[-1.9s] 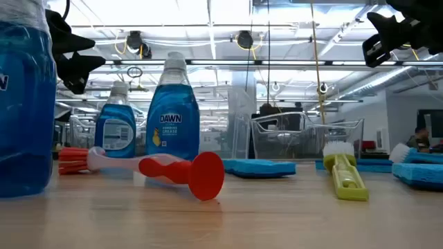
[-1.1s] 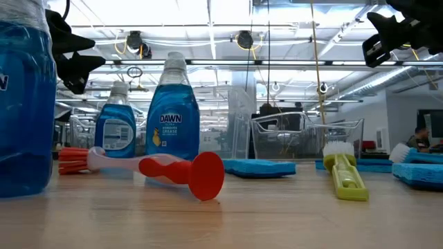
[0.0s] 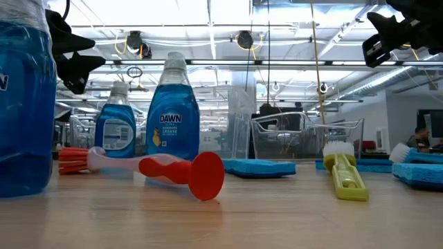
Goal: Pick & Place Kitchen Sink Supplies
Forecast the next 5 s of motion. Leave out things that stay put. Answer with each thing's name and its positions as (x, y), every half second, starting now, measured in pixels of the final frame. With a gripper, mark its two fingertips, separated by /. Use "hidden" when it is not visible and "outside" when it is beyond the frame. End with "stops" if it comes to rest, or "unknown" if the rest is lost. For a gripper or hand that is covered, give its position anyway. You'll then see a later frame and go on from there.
robot's left gripper: (105, 60)/(93, 45) (105, 60)/(93, 45) (105, 60)/(93, 45) (107, 49)/(95, 33) (108, 26)/(100, 8) (138, 40)/(138, 29) (150, 43)/(154, 32) (110, 67)/(119, 59) (109, 68)/(119, 66) (111, 75)/(123, 70) (113, 85)/(127, 82)

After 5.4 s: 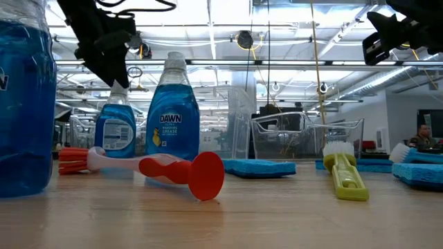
blue dish soap bottle: (116, 129) (116, 129) (116, 129) (117, 129) (118, 129) (120, 129) (119, 128) (124, 118) (133, 82) (163, 42) (204, 26)
robot's left gripper: (117, 88)/(130, 88) (118, 92)/(130, 92) (118, 90)/(127, 89) (120, 90)/(125, 89) (121, 90)/(125, 89) (121, 90)/(124, 90) (121, 90)/(123, 89) (126, 80)/(128, 78) (134, 44)/(136, 40) (154, 9)/(157, 4) outside
robot's right gripper: (385, 2)/(370, 15) (385, 2)/(370, 15) (385, 2)/(370, 15) (385, 2)/(370, 15) (385, 2)/(370, 15) (385, 2)/(370, 15) (385, 2)/(370, 14) outside outside (342, 1)/(335, 13) outside

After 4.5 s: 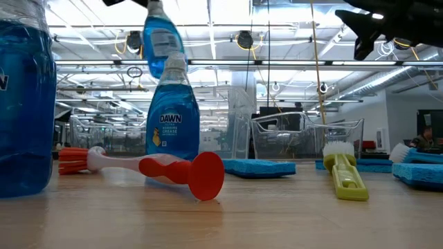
blue dish soap bottle: (163, 42) (204, 26) (230, 15) (236, 12) (243, 10) (244, 10) (250, 13) stops
robot's left gripper: (154, 9)/(157, 4) outside outside outside outside outside outside outside outside stops
robot's right gripper: (342, 1)/(335, 13) outside outside outside outside outside outside outside outside outside outside

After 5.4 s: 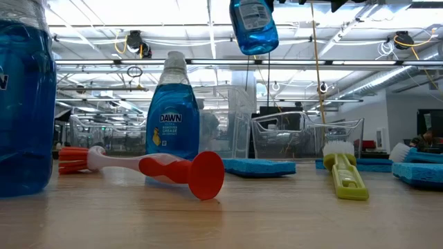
blue dish soap bottle: (253, 14) (253, 24) (257, 35) (274, 33) (302, 39) (313, 47) (312, 58) (312, 68) (316, 90) (323, 108) (327, 118)
robot's left gripper: outside outside outside outside outside (169, 2)/(173, 1) (158, 10)/(162, 9) (148, 28)/(150, 25) (131, 36)/(133, 32) (121, 44)/(122, 40) (116, 48)/(117, 44)
robot's right gripper: outside outside outside outside (289, 1)/(290, 5) (300, 14)/(304, 15) (296, 23)/(300, 25) (296, 40)/(300, 42) (301, 63)/(306, 64) (312, 81)/(318, 82) (314, 88)/(320, 89)

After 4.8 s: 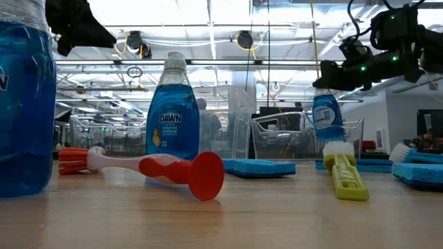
blue dish soap bottle: (327, 115) (328, 124) (329, 131) (329, 132) (336, 130) stops
robot's left gripper: (116, 47)/(118, 43) (116, 48)/(117, 45) (115, 48)/(117, 45) (116, 48)/(117, 45) (116, 48)/(117, 44) (116, 48)/(117, 45) (116, 48)/(117, 45) (116, 47)/(117, 44) (121, 33)/(122, 28) (134, 23)/(134, 18) (127, 8)/(127, 2)
robot's right gripper: (314, 84)/(319, 85) (313, 95)/(319, 95) (312, 106)/(318, 106) (310, 107)/(318, 107) (311, 102)/(318, 103) (315, 47)/(321, 51) (314, 26)/(312, 33) (314, 62)/(313, 65) (322, 60)/(320, 63) (333, 48)/(331, 52) (342, 42)/(339, 46)

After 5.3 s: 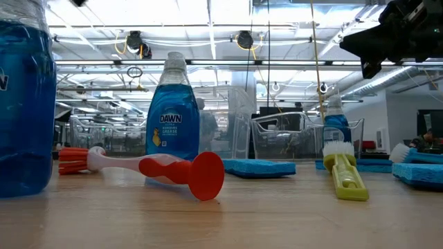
robot's left gripper: (81, 9)/(83, 3) outside outside outside outside/(2, 23) outside outside/(17, 31) outside/(17, 50) outside/(10, 51) outside/(7, 51) outside

